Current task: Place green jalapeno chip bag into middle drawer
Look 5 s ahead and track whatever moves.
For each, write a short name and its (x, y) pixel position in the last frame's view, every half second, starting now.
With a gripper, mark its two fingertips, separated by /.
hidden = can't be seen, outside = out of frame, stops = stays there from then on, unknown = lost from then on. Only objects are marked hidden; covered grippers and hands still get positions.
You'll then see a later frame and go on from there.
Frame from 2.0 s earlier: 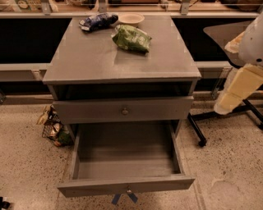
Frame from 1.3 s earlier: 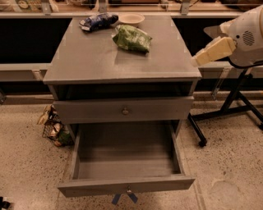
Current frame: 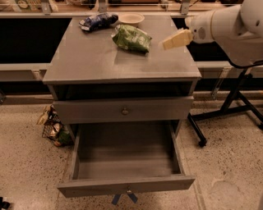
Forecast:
green jalapeno chip bag: (131, 39) (131, 39) (131, 39) (131, 39) (131, 39) (131, 38) (128, 38) (132, 39) (132, 43) (128, 50) (120, 54)
robot gripper with yellow fingers: (161, 46)/(186, 21) (155, 55)/(180, 32) (148, 59)/(171, 37) (142, 56)/(163, 34) (137, 54)/(157, 32) (135, 51)/(149, 34) (138, 46)/(143, 39) (146, 42)/(149, 37) (147, 44)/(150, 39) (144, 50)/(147, 44) (139, 54)/(142, 48)

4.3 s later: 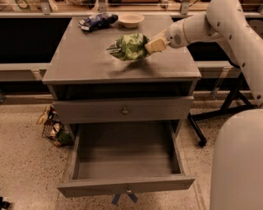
green jalapeno chip bag: (130, 47) (123, 53) (112, 70) (105, 91) (108, 105) (110, 120) (120, 132) (126, 139) (130, 144) (130, 148) (130, 150)
robot gripper with yellow fingers: (146, 48)/(149, 42) (141, 53)/(144, 47) (131, 69)/(134, 62) (124, 88)/(127, 81) (126, 102)/(128, 95) (127, 115)/(129, 109) (133, 127)/(135, 120) (138, 133)/(140, 126) (142, 139)/(143, 131) (142, 143)/(143, 136) (142, 146)/(144, 139)

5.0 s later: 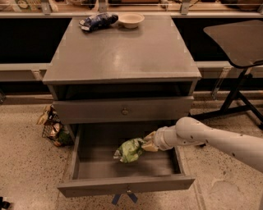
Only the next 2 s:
green jalapeno chip bag: (130, 150) (128, 152) (135, 165) stops
robot gripper with yellow fingers: (142, 146)/(144, 139) (139, 148)/(141, 141) (133, 153)/(141, 139) (136, 155)/(149, 134) (144, 145)/(151, 137)

